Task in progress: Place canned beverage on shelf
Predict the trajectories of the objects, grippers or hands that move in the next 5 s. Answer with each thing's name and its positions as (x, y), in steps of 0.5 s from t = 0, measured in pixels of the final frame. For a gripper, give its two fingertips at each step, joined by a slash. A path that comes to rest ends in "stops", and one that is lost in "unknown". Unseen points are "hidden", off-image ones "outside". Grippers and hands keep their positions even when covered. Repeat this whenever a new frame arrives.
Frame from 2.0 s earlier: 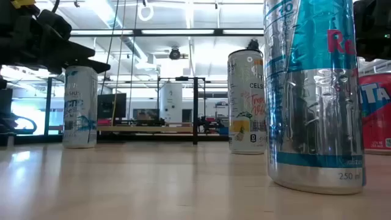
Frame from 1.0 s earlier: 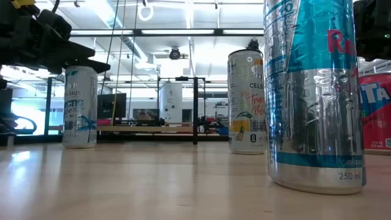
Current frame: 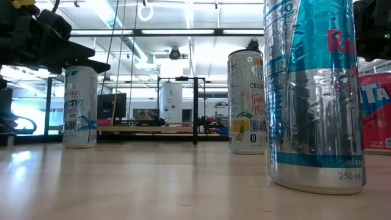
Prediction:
robot's left gripper: (110, 69)/(95, 55) (110, 69)/(95, 55) (110, 69)/(95, 55) (110, 69)/(95, 55) (110, 69)/(95, 55) (110, 67)/(95, 58) (110, 68)/(95, 55) (111, 56)/(97, 38) (112, 49)/(98, 29) (111, 41)/(97, 20) (109, 28)/(95, 5)
robot's right gripper: (308, 29)/(295, 47) (308, 29)/(295, 47) (308, 29)/(295, 47) (308, 29)/(295, 47) (307, 30)/(295, 48) (307, 30)/(295, 48) (308, 21)/(296, 41) (309, 18)/(296, 39) (305, 19)/(296, 39) (307, 10)/(299, 31) outside/(297, 8)

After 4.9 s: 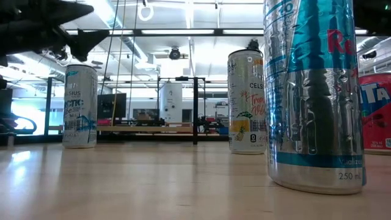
white Celsius Tropical Vibe can: (247, 102) (247, 102) (247, 102) (247, 102) (247, 102) (247, 102) (247, 102) (247, 102) (228, 87) (216, 61) (204, 35)
robot's left gripper: (110, 32)/(95, 9) (109, 27)/(95, 6) (109, 27)/(95, 6) (110, 29)/(96, 8) (110, 29)/(96, 8) (110, 28)/(96, 8) (110, 28)/(96, 8) (109, 27)/(95, 8) (108, 22)/(94, 1) (111, 31)/(101, 13) (112, 36)/(106, 20)
robot's right gripper: outside/(301, 10) (283, 6)/(276, 26) (270, 16)/(259, 39) (260, 19)/(245, 46) (255, 34)/(236, 60) (251, 33)/(231, 58) (249, 54)/(231, 75) (249, 61)/(234, 76) (225, 48)/(219, 61) (201, 16)/(202, 25) (204, 11)/(207, 18)

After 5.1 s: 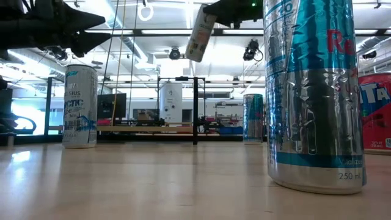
white Celsius Tropical Vibe can: (201, 34) (184, 52) (182, 81) (181, 94) (181, 101) stops
robot's left gripper: (112, 37)/(107, 22) (112, 40)/(108, 25) (112, 41)/(108, 27) (112, 41)/(108, 27) (112, 39)/(108, 26) (111, 38)/(108, 25) (112, 38)/(108, 26) (112, 38)/(108, 26) (112, 38)/(108, 26) (112, 42)/(109, 29) (112, 42)/(109, 29)
robot's right gripper: (201, 10)/(205, 17) (180, 32)/(184, 38) (179, 63)/(184, 69) (177, 73)/(181, 79) (176, 80)/(181, 86) (176, 80)/(181, 85) (177, 82)/(183, 87) (177, 81)/(183, 87) (176, 78)/(182, 84) (181, 48)/(183, 58) (215, 33)/(217, 43)

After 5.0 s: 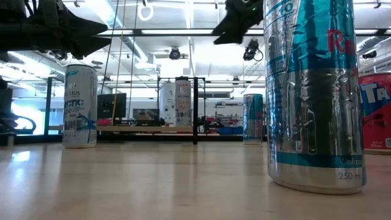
blue and silver Red Bull can: (253, 119) (253, 119) (253, 119) (253, 119) (253, 119) (252, 117) (251, 115) (250, 113) (231, 81) (208, 28) (181, 22)
robot's right gripper: (215, 33)/(217, 43) (249, 43)/(250, 52) (253, 69)/(252, 75) (251, 84)/(250, 89) (252, 95)/(251, 99) (250, 96)/(250, 100) (248, 109)/(248, 111) (242, 101)/(245, 104) (225, 66)/(228, 70) (205, 15)/(210, 20) (180, 8)/(185, 15)

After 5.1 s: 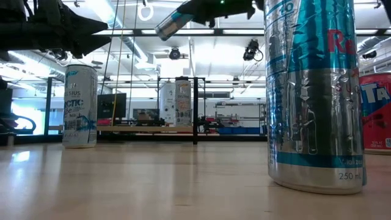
blue and silver Red Bull can: (176, 21) (161, 45) (164, 51) (163, 50) (163, 49) (163, 49) (163, 48) (164, 48) (166, 45) (168, 41) (161, 59)
robot's left gripper: (111, 40)/(109, 28) (112, 41)/(109, 28) (115, 47)/(118, 35) (142, 45)/(146, 33) (160, 55)/(160, 41) (164, 63)/(164, 50) (164, 61)/(164, 52) (165, 59)/(165, 51) (167, 56)/(166, 48) (170, 50)/(169, 42) (162, 71)/(162, 65)
robot's right gripper: (176, 11)/(181, 17) (164, 33)/(167, 40) (166, 36)/(168, 44) (167, 34)/(167, 43) (167, 33)/(167, 42) (167, 32)/(167, 41) (168, 33)/(168, 43) (168, 33)/(168, 43) (174, 16)/(174, 29) (183, 9)/(182, 24) (185, 13)/(184, 28)

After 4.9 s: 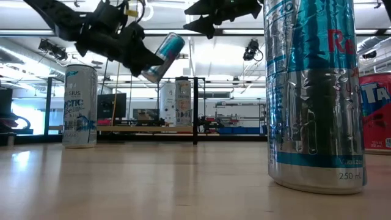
blue and silver Red Bull can: (163, 58) (151, 65) (138, 72) (134, 79) (137, 78) (138, 73) (139, 68) (141, 65) (139, 66) (141, 59) (142, 56)
robot's left gripper: (164, 69)/(164, 62) (151, 80)/(154, 75) (138, 80)/(142, 75) (132, 89)/(138, 85) (138, 86)/(143, 81) (139, 83)/(143, 78) (142, 78)/(144, 72) (145, 75)/(146, 69) (142, 77)/(141, 69) (146, 71)/(141, 60) (150, 65)/(144, 52)
robot's right gripper: (185, 12)/(183, 27) (185, 13)/(184, 28) (183, 9)/(181, 24) (182, 6)/(180, 21) (182, 11)/(179, 23) (178, 23)/(178, 31) (173, 15)/(173, 25) (167, 14)/(164, 27) (167, 18)/(158, 33) (161, 25)/(156, 39) (155, 25)/(149, 40)

